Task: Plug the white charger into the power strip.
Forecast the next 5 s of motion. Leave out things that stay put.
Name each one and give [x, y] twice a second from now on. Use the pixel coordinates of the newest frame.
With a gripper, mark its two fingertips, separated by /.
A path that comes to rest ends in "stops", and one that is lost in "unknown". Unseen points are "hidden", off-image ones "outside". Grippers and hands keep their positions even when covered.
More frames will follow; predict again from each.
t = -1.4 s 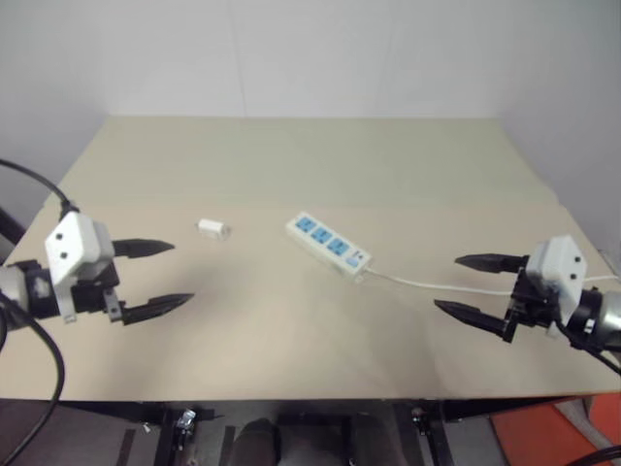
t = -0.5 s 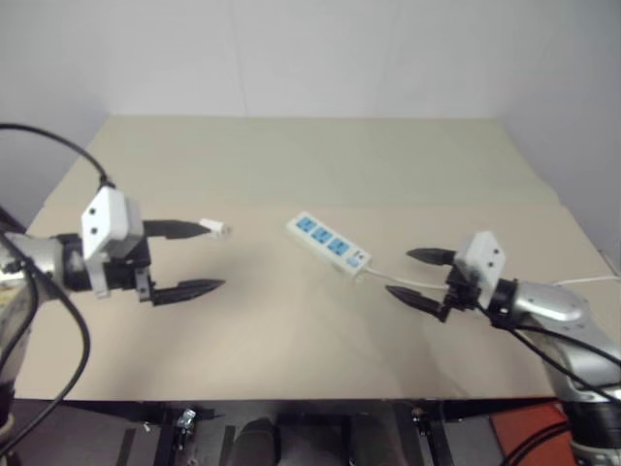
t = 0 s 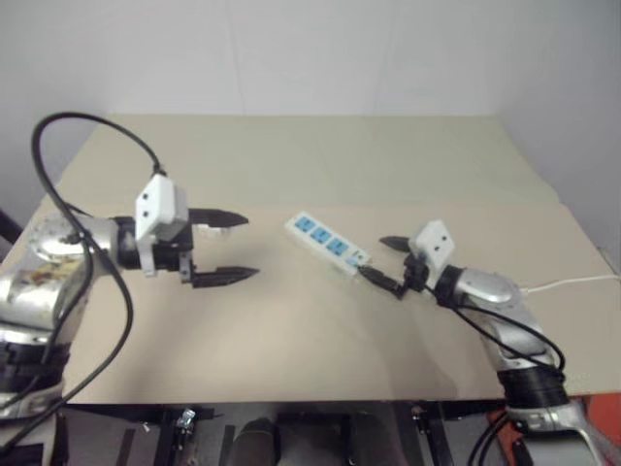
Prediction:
white charger: [213, 229] [209, 229] [206, 228] [202, 230] [198, 234] [195, 233] [199, 231] [203, 231] stops
white power strip with blue sockets: [328, 244] [325, 243] [322, 243] [317, 243] [309, 248] [305, 268] [305, 275] [307, 277] [311, 278] [313, 280] [315, 281]
left gripper: [249, 220]/[260, 270] [252, 221]/[262, 270] [256, 222]/[264, 271] [258, 223]/[265, 271] [243, 209]/[251, 256] [192, 193]/[188, 235] [201, 210]/[191, 238] [213, 223]/[203, 250] [215, 226]/[207, 255] [214, 227]/[208, 252] [212, 230]/[207, 247]
right gripper: [378, 239]/[356, 267] [366, 240]/[344, 266] [354, 242]/[332, 265] [342, 242]/[320, 263] [336, 246]/[316, 268] [333, 261]/[317, 289] [334, 267]/[318, 297] [337, 270]/[319, 299] [341, 273]/[322, 301] [343, 275]/[324, 303] [345, 277]/[326, 305]

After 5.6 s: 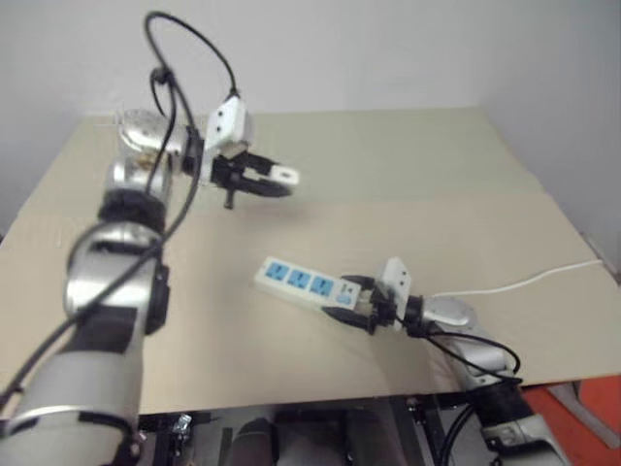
white charger: [282, 179] [336, 240] [329, 257] [318, 278] [306, 294] [306, 298] [309, 302] [307, 306] [303, 312] [306, 313] [310, 315]
white power strip with blue sockets: [308, 286] [285, 315] [285, 318] [285, 316] [284, 316] [287, 316] [288, 316] [288, 316] [285, 317] [289, 318] [293, 318]
left gripper: [293, 174]/[293, 192] [348, 234]/[353, 252] [340, 252]/[345, 270] [327, 272]/[331, 290] [313, 288]/[316, 306] [313, 292]/[317, 309] [315, 295]/[319, 313] [314, 298]/[317, 317] [310, 302]/[313, 321] [284, 290]/[286, 319] [259, 278]/[258, 316]
right gripper: [340, 277]/[321, 309] [315, 294]/[309, 332] [317, 296]/[310, 335] [317, 295]/[309, 335] [316, 294]/[309, 334] [319, 295]/[310, 334] [320, 295]/[311, 334] [318, 295]/[311, 335] [315, 297]/[310, 336] [327, 299]/[322, 339] [339, 300]/[335, 342]

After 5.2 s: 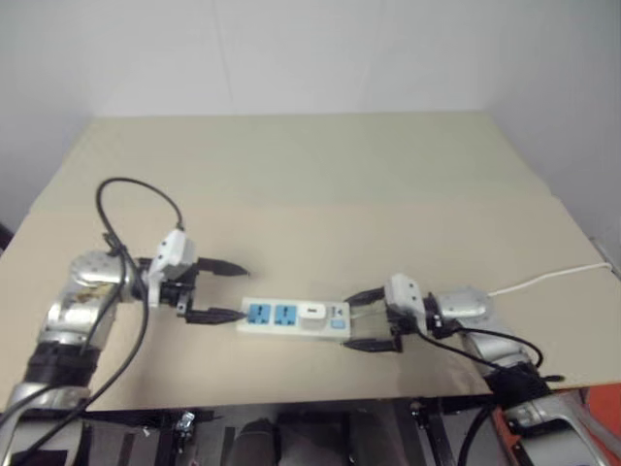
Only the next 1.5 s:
left gripper: [249, 273]/[246, 316] [221, 277]/[219, 322] [203, 279]/[200, 325] [192, 280]/[188, 327]
right gripper: [343, 301]/[341, 344] [385, 293]/[383, 335] [418, 284]/[414, 327] [438, 279]/[433, 322]

